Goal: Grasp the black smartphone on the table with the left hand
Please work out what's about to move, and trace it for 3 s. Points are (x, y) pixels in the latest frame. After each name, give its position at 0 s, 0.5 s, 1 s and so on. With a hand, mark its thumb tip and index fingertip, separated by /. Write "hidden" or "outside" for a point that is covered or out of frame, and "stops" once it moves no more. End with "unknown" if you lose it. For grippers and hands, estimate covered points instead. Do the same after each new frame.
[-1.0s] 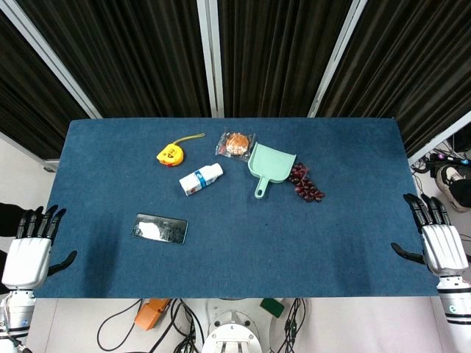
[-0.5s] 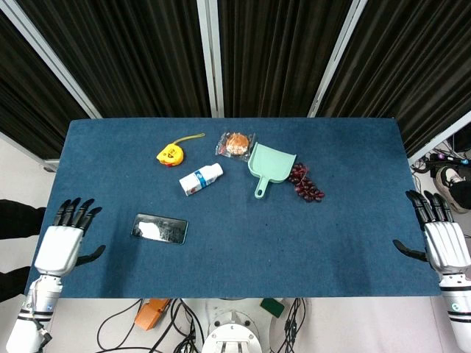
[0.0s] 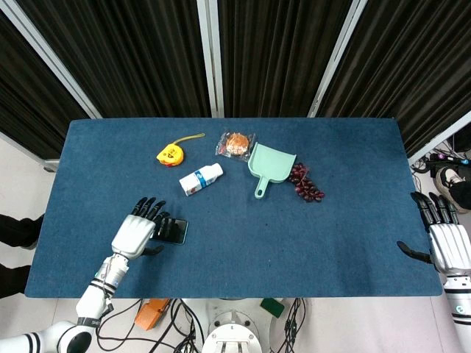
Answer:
left robot hand: (163, 247)/(169, 214) (161, 247)/(166, 214) (159, 245)/(166, 214) (156, 244)/(166, 215) (152, 247)/(161, 219) (152, 245)/(160, 218) (156, 226)/(165, 202)
right robot hand: (398, 242)/(411, 193) (398, 243)/(411, 194) (398, 243)/(411, 195) (399, 244)/(413, 195) (399, 245)/(413, 196) (402, 246)/(417, 197) (404, 246)/(420, 197)

